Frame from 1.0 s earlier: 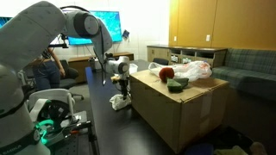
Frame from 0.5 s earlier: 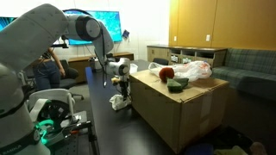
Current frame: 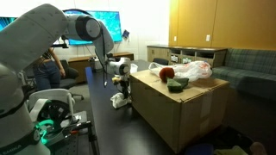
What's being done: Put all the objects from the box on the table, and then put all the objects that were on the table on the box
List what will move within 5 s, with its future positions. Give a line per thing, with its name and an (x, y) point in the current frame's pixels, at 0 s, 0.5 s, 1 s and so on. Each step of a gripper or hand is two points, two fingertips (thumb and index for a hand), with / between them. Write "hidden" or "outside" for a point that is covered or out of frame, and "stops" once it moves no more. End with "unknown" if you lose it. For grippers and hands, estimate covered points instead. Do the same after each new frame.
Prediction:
white cloth: (120, 100) (122, 96) (123, 84) (123, 68) (132, 56) (143, 53) (154, 55) (161, 58) (163, 63) (165, 67) (166, 68)
human hand on the left: outside outside outside (47, 25)/(50, 27) (53, 28)/(57, 30) (60, 33)/(64, 35) (65, 37)/(68, 38) (66, 37)/(69, 39) (61, 34)/(65, 35) (57, 30)/(61, 31) (44, 21)/(48, 23)
human hand on the right: (61, 74)/(64, 77) (59, 76)/(61, 79) (58, 76)/(59, 79) stops
gripper: (125, 101)/(124, 99) (126, 97)/(126, 97) (126, 81)/(125, 81) (126, 65)/(125, 65) (131, 52)/(131, 52) (145, 47)/(145, 47) (155, 51)/(155, 50) (161, 58)/(161, 57) (165, 60)/(166, 59) (163, 57)/(168, 55) (153, 51)/(158, 50)

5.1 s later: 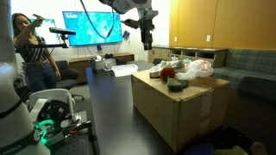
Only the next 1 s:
human hand on the left: (39, 19)/(43, 21) (21, 13)/(25, 16) (3, 7)/(9, 9)
human hand on the right: (56, 77)/(59, 81) (53, 78)/(55, 81) (50, 79)/(53, 82)
gripper: (148, 50)/(151, 50) (127, 54)/(128, 56) (101, 73)/(102, 73)

